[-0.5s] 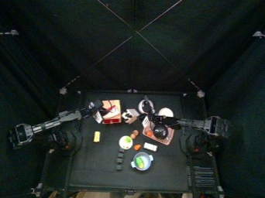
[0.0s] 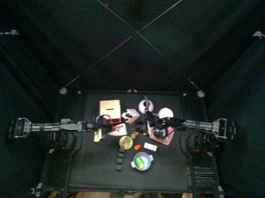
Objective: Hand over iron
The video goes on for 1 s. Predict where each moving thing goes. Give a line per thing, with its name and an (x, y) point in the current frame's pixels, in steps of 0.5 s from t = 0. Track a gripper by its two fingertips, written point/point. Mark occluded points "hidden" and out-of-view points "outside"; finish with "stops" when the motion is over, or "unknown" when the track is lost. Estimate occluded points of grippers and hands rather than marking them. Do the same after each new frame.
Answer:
white iron with red handle: (118, 130) (123, 132) (123, 133)
right gripper: (132, 130)/(134, 122) (125, 131)/(125, 123) (125, 131)/(124, 126)

